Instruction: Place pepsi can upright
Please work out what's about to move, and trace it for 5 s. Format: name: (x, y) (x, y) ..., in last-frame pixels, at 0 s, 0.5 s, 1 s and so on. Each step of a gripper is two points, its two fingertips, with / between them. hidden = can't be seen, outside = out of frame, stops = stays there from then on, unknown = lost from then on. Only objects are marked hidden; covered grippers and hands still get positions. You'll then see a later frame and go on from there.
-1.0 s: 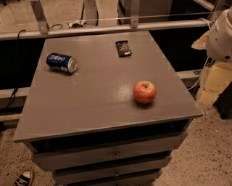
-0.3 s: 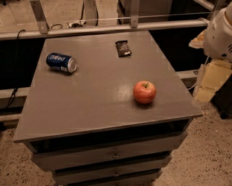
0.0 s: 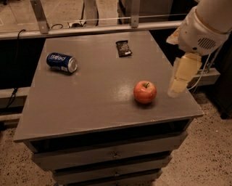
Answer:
blue pepsi can: (62, 63) (62, 63) (62, 63) (62, 63) (62, 63) (62, 63) (62, 63) (61, 61) (60, 60) (58, 51) (56, 39)
robot gripper: (173, 95)/(167, 41) (132, 79)/(131, 34) (102, 72)/(105, 31) (77, 69)/(84, 32) (61, 69)/(71, 36) (55, 72)/(69, 43) (52, 74)/(68, 49) (50, 70)/(62, 50) (49, 65)/(56, 52) (43, 54)/(51, 41) (40, 37)/(47, 27)

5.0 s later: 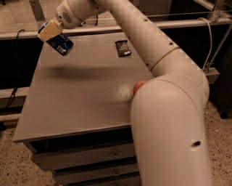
blue pepsi can: (56, 39) (66, 41) (76, 46) (82, 46) (96, 46) (115, 46) (133, 47) (139, 51) (141, 55) (142, 59) (143, 60)
robot gripper: (40, 37)/(47, 27) (50, 38)/(56, 28) (62, 43)/(67, 32) (68, 42)/(73, 31) (84, 43)/(89, 31) (105, 44)/(109, 31) (125, 45)/(130, 32) (132, 50)/(136, 37) (136, 53)/(140, 41) (137, 57)/(140, 45) (143, 59)/(148, 42)

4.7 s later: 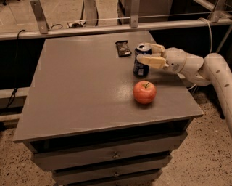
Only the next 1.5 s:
robot gripper: (138, 58)/(141, 46) (146, 60)/(151, 40) (155, 62)/(161, 34) (160, 63)/(168, 30)

